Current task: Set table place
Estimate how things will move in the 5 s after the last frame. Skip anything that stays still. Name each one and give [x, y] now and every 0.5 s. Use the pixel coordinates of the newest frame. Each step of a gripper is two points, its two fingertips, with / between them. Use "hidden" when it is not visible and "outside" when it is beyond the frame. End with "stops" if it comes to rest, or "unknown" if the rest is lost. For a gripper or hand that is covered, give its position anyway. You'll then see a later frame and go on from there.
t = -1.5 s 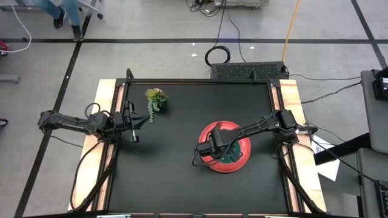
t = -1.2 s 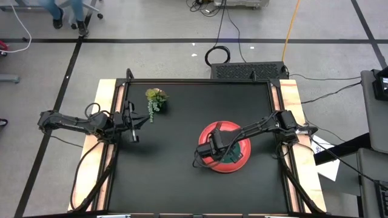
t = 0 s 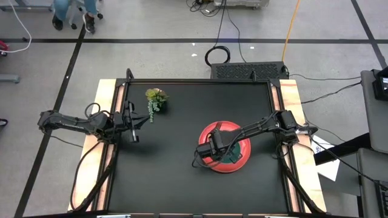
right gripper: [231, 139]/[233, 142] [231, 139]/[233, 142] [231, 139]/[233, 142] [230, 139]/[233, 143] [230, 138]/[234, 143] [229, 138]/[233, 144] [228, 139]/[232, 145] [226, 139]/[230, 145] [221, 139]/[225, 145] [218, 138]/[220, 142] [222, 135]/[223, 136]

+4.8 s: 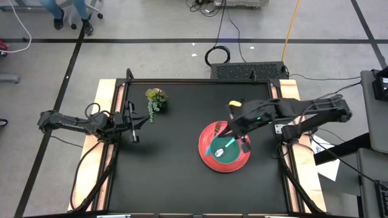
left gripper: [150, 116]/[150, 117] [150, 116]/[150, 117] [150, 116]/[150, 117] [150, 116]/[150, 117] [150, 116]/[150, 117] [150, 116]/[150, 118] [151, 117]/[151, 118] [153, 120]/[153, 122] [155, 126]/[155, 127] stops
right gripper: [217, 136]/[218, 137] [230, 133]/[231, 134] [235, 131]/[235, 132] [245, 125]/[245, 127] [252, 121]/[252, 123] [251, 123]/[251, 124] [247, 134]/[247, 135] [247, 137]/[247, 139] [246, 135]/[246, 136] stops

